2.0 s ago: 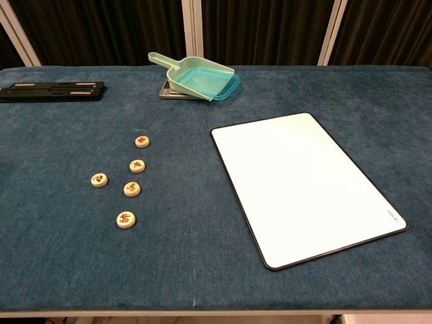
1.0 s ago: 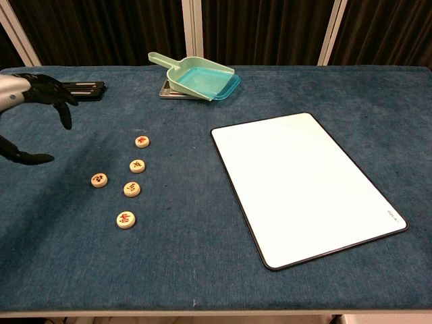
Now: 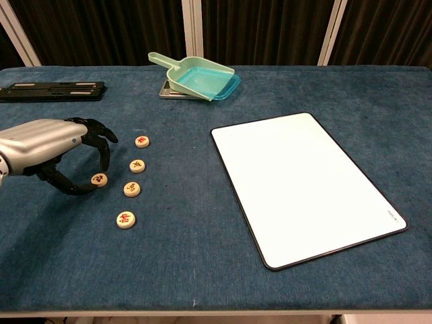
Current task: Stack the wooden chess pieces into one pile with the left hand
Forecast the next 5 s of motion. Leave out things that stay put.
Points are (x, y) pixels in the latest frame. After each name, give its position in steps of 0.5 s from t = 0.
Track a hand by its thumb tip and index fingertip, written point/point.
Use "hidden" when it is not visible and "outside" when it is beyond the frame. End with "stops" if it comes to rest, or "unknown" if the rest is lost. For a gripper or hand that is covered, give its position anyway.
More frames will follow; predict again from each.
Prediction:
wooden chess piece with black character: (99, 180) (100, 179) (105, 164) (133, 153) (136, 161) stops
left robot hand: (96, 186)/(104, 169) (96, 187)/(103, 171) (101, 171)/(109, 156) (130, 160)/(136, 146) (133, 167)/(140, 153) (132, 168)/(138, 154) (131, 163)/(140, 148) (131, 139)/(139, 122) (135, 143)/(141, 124) (141, 146)/(146, 132) (142, 148)/(146, 136)

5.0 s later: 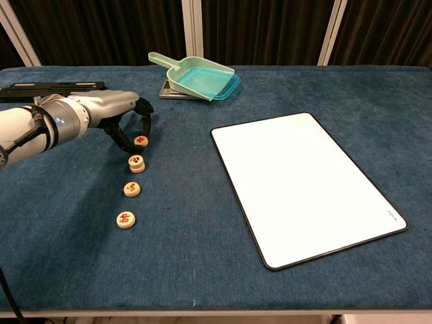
wooden chess piece with red character: (141, 141) (137, 127) (142, 148) (137, 152) (135, 154) (135, 157) stops
left robot hand: (142, 148)/(146, 136) (139, 134)/(142, 121) (142, 156)/(149, 143) (138, 159)/(144, 146) (137, 162)/(142, 148) (137, 164)/(141, 150) (134, 163)/(143, 147) (131, 164)/(145, 142) (127, 188)/(146, 168) (126, 196)/(141, 179) (127, 197)/(139, 182)

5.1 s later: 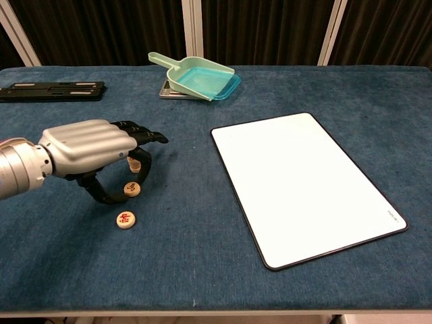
wooden chess piece with black character: (132, 189) (137, 167) (134, 148) (133, 150) stops
left robot hand: (128, 197)/(138, 183) (134, 175)/(143, 160) (132, 155)/(139, 141) (131, 156)/(137, 143) (129, 158)/(137, 144) (129, 157)/(138, 142) (112, 173)/(128, 148) (99, 212)/(120, 182) (108, 227)/(126, 203) (119, 228)/(135, 207) (122, 226)/(134, 210)

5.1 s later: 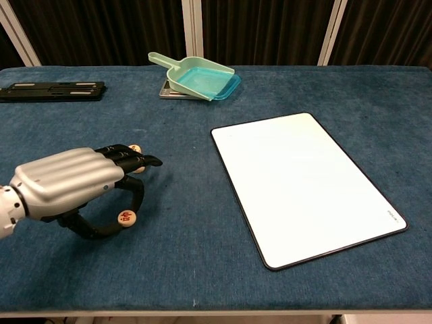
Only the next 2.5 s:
wooden chess piece with red character: (127, 218) (131, 166) (137, 137) (132, 141) (130, 147) (130, 148)
left robot hand: (122, 225)/(134, 211) (125, 174)/(137, 158) (133, 143)/(142, 130) (130, 146)/(136, 134) (127, 152)/(133, 139) (125, 148)/(137, 129)

